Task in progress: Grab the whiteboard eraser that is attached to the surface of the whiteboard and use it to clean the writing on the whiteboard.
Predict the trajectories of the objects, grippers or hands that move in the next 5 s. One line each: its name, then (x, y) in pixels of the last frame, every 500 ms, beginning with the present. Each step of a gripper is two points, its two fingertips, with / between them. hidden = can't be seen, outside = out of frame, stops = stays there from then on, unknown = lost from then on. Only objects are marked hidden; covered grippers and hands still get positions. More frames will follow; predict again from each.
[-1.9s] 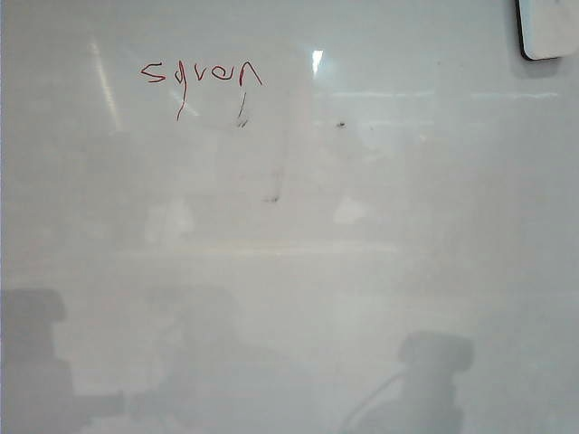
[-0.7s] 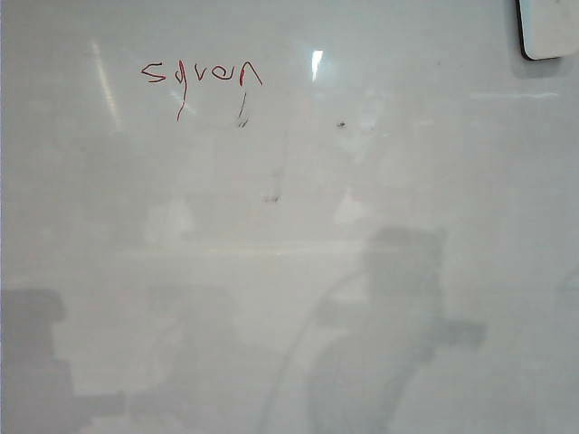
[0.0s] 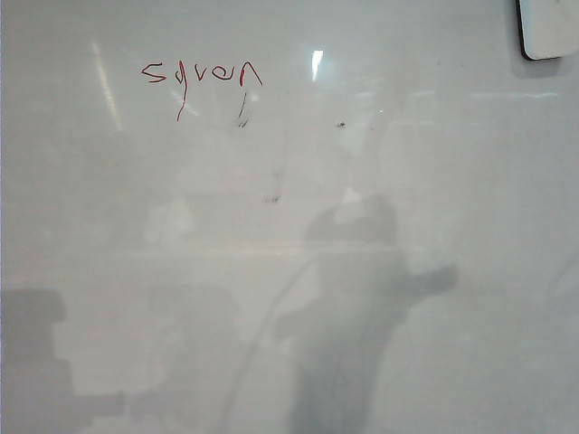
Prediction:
white whiteboard eraser: (547, 8) (547, 8) (547, 8) (547, 8) (547, 8) (547, 8) (547, 8) (547, 8) (547, 8) (547, 8) (495, 5)

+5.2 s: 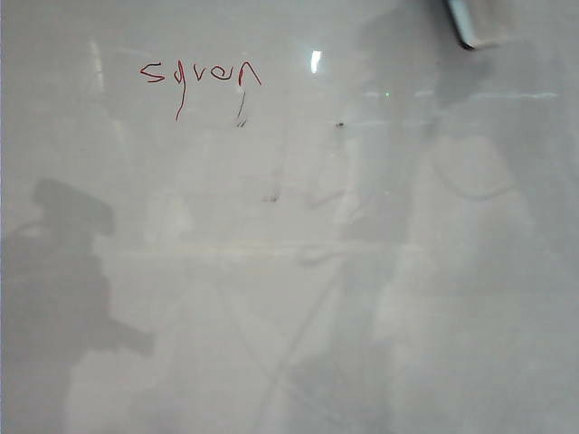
white whiteboard eraser: (475, 4) (320, 17) (251, 55) (231, 84) (217, 96) (212, 65) (193, 78) (183, 122) (178, 109) (168, 31) (156, 62)
robot's right gripper: outside (269, 5)/outside (237, 60)/(266, 25) (214, 116)/(241, 81) (216, 118)/(238, 79) (221, 31)/outside (192, 70)/(214, 29) (173, 146)/(191, 104) (180, 154)/(194, 111) (168, 43)/outside (152, 156)/(155, 112)

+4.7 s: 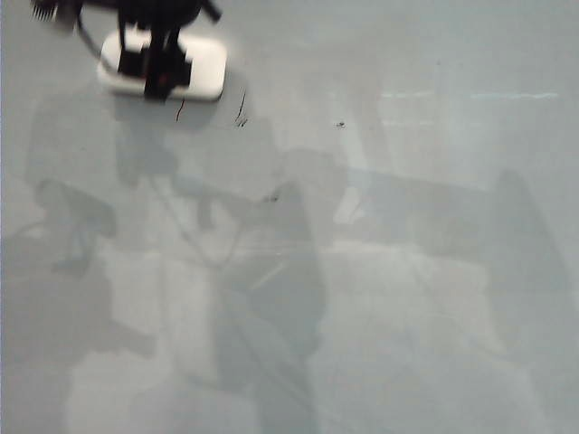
white whiteboard eraser: (163, 65) (149, 60) (145, 37) (189, 24) (224, 19) hidden (537, 0) (536, 5) (524, 25) (520, 32) (519, 33)
robot's right gripper: (166, 78)/(172, 34) (168, 157)/(168, 113) (157, 45)/(165, 1) (190, 160)/(200, 122) outside outside outside outside (520, 8)/(568, 4) (505, 14)/(564, 10) outside

